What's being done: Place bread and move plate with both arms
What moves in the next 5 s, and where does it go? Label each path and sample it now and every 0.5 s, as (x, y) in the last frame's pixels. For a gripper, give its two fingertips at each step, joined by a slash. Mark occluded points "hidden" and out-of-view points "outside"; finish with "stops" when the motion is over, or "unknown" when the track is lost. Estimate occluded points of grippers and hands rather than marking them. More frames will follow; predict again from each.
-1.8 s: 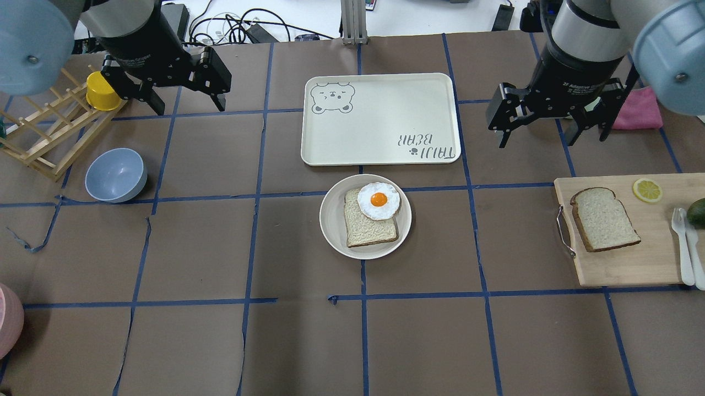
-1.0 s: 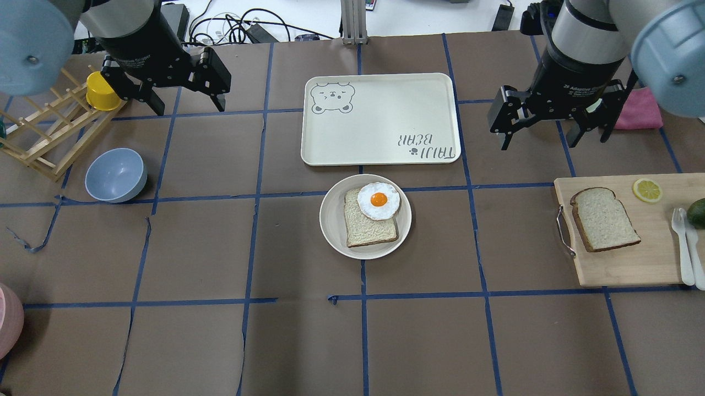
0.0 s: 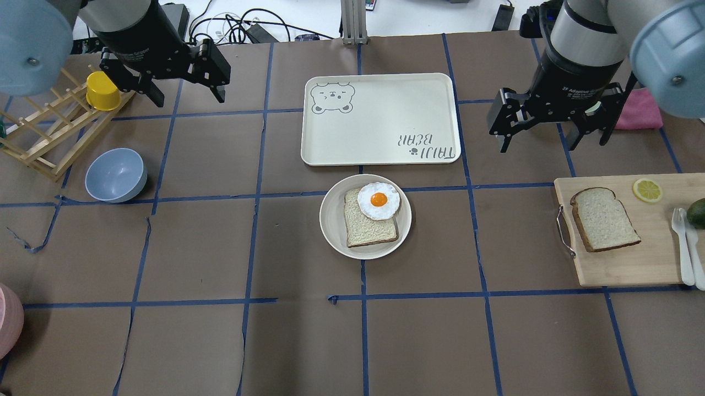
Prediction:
robot's right gripper: (504, 148)/(566, 146) (504, 148)/(566, 146) (504, 148)/(566, 146) (505, 148)/(566, 146) (507, 147)/(569, 145) (534, 144)/(594, 145) (560, 161)/(614, 167) (565, 184)/(606, 188) (562, 195)/(593, 197) (563, 197)/(590, 199) (568, 200)/(591, 202)

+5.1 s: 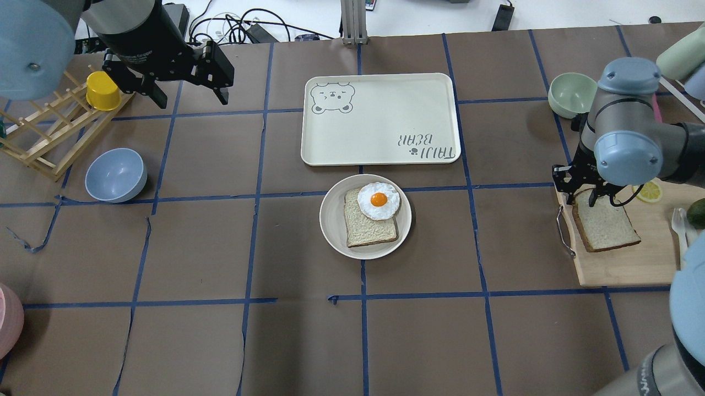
bread slice with dark crust: (605, 219) (606, 220) (610, 218) (597, 199) (529, 181) (423, 189) (388, 199) (380, 206) (378, 209) stops
robot's right gripper: (569, 201)/(591, 203) (578, 203)/(582, 204) (589, 201)/(593, 202) (608, 168)/(612, 169) (517, 152)/(520, 153) (419, 161)/(421, 162) (380, 174)/(382, 175) (371, 181)/(373, 182) (366, 183)/(369, 185) (353, 184)/(363, 189) (358, 168)/(378, 176)

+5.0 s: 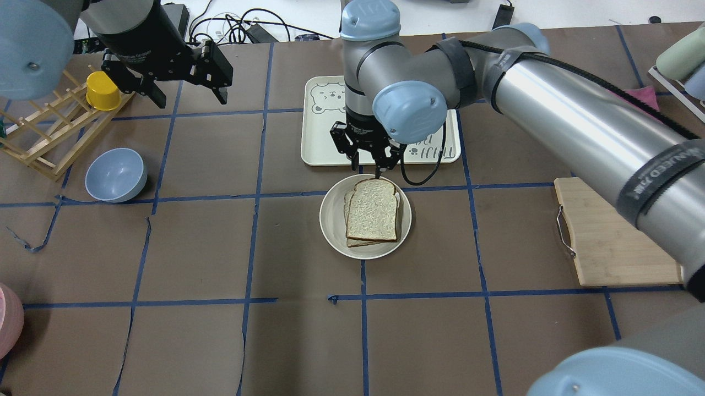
bread slice with dark crust: (373, 210) (373, 210) (373, 210) (373, 210) (373, 210) (373, 210) (374, 210) (376, 209) (378, 204) (377, 179) (380, 137)
round white plate: (366, 217) (366, 217) (366, 217) (366, 217) (366, 217) (366, 217) (367, 216) (369, 216) (371, 210) (370, 187) (373, 144)
pale bread slice: (370, 218) (370, 218) (370, 218) (370, 218) (370, 218) (370, 218) (371, 218) (373, 217) (375, 212) (374, 188) (377, 146)
robot's left gripper: (167, 104)/(223, 100) (167, 104)/(223, 99) (200, 123)/(253, 117) (252, 173)/(297, 163) (277, 209)/(317, 197) (294, 223)/(331, 211) (307, 228)/(334, 220) (327, 227)/(330, 226) (330, 220)/(331, 220) (327, 199)/(329, 198) (329, 154)/(331, 153)
robot's right gripper: (358, 168)/(378, 176) (414, 115)/(462, 127) (457, 96)/(512, 102) (494, 97)/(553, 99) (499, 95)/(558, 96) (499, 94)/(558, 96) (499, 94)/(558, 95) (499, 93)/(558, 95) (499, 99)/(557, 101) stops

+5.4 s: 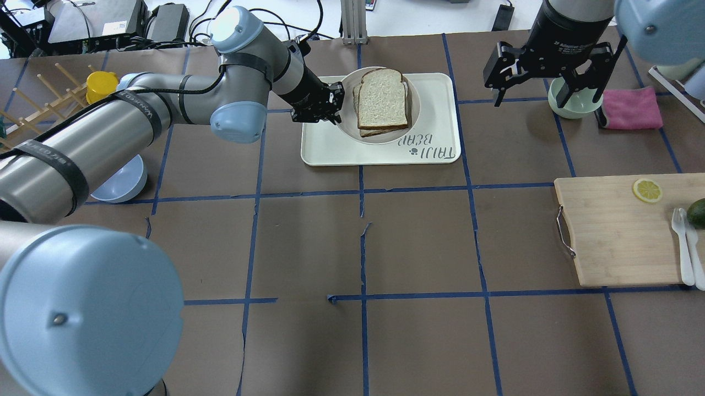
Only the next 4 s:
robot's left gripper: (336, 119)/(338, 118) (341, 116)/(343, 115) (342, 116)/(344, 115) (314, 110)/(337, 98) (256, 95)/(289, 89) (200, 85)/(242, 85) (180, 101)/(228, 101) (169, 103)/(224, 103) (170, 105)/(225, 104)
robot's right gripper: (498, 102)/(556, 104) (499, 102)/(557, 104) (507, 104)/(566, 104) (504, 100)/(563, 101) (504, 98)/(563, 98) (502, 110)/(560, 111) (500, 121)/(556, 122) (501, 104)/(563, 108) (497, 108)/(560, 113)

